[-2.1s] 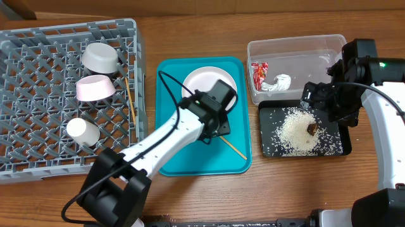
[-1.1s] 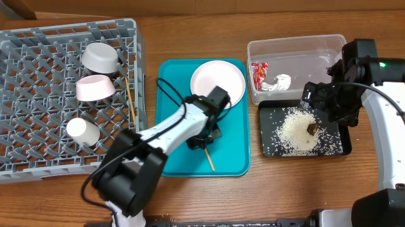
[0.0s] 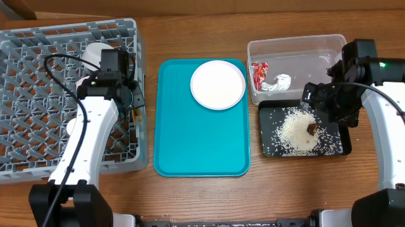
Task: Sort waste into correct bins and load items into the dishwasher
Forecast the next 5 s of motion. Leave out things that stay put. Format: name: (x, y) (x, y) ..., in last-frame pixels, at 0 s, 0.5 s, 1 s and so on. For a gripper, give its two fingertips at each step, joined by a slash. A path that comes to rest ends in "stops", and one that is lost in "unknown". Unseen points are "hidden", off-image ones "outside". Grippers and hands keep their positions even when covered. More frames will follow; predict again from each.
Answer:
wooden chopstick: (130, 92) (130, 93) (129, 93) hidden hidden hidden hidden hidden (127, 102) (126, 104) (125, 107)
robot's left gripper: (121, 103)/(135, 99) (124, 106)/(137, 102) (131, 92)/(131, 92) (142, 114)/(142, 114) (130, 112)/(130, 112) (134, 117)/(134, 117) (136, 130)/(136, 130) (125, 128)/(125, 128) (117, 107)/(128, 101) (123, 110)/(125, 108) (129, 109)/(129, 109)

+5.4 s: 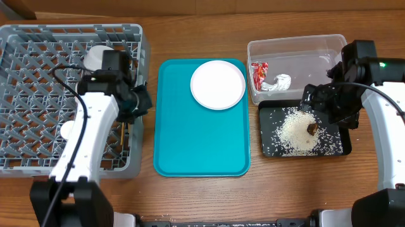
pale pink plate: (218, 84) (218, 84) (218, 85) (188, 98) (162, 69) (135, 71) (131, 77) stops
robot's left gripper: (146, 109)/(146, 108) (210, 85)/(227, 91) (217, 108)/(231, 116) (216, 117)/(216, 117) (182, 60)/(182, 60) (146, 63)/(147, 63) (107, 77)/(133, 65) (97, 116)/(132, 106) (95, 158)/(134, 154) (97, 168)/(136, 164) (98, 168)/(137, 165)
robot's right gripper: (299, 110)/(331, 122) (299, 110)/(331, 122) (299, 110)/(331, 122) (299, 110)/(331, 122) (299, 111)/(331, 122) (299, 111)/(331, 122) (288, 93)/(318, 102) (274, 87)/(305, 90) (297, 118)/(333, 118) (301, 122)/(338, 122) (309, 121)/(347, 119)

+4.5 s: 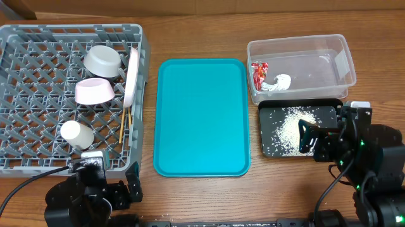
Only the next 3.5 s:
robot's left gripper: (97, 168)/(136, 164) (98, 168)/(137, 165) (98, 168)/(137, 165) (98, 169)/(137, 165) (98, 151)/(137, 149) (116, 128)/(151, 130) (117, 133)/(150, 134) (117, 133)/(150, 134)
robot's right gripper: (301, 122)/(338, 122) (309, 121)/(347, 119) (296, 128)/(329, 126) stops

